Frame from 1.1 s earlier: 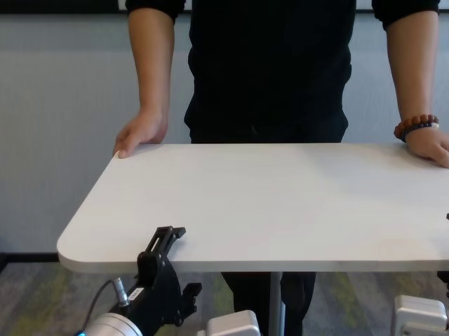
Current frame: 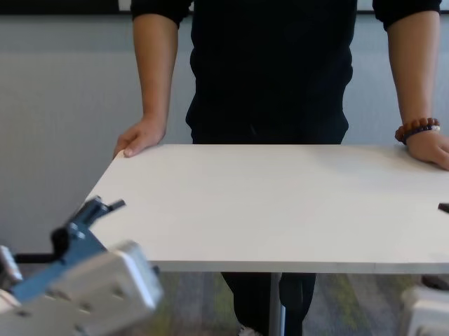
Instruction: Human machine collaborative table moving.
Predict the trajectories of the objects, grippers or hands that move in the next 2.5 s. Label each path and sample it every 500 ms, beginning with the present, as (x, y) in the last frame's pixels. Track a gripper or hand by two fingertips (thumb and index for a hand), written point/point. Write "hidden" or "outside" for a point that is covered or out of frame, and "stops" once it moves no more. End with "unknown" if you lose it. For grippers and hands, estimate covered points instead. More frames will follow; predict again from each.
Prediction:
left black gripper: (124, 203)/(157, 270) (102, 170)/(154, 232) (90, 153)/(152, 210) (86, 138)/(153, 196) (80, 139)/(148, 200) (74, 144)/(141, 209)
right black gripper: (439, 207)/(422, 279) (446, 174)/(429, 227) (448, 155)/(430, 204) (448, 137)/(432, 187) (448, 133)/(437, 183) (448, 133)/(443, 183)
human hand on the left: (128, 154)/(114, 158) (116, 156)/(107, 166) (113, 162)/(106, 169) stops

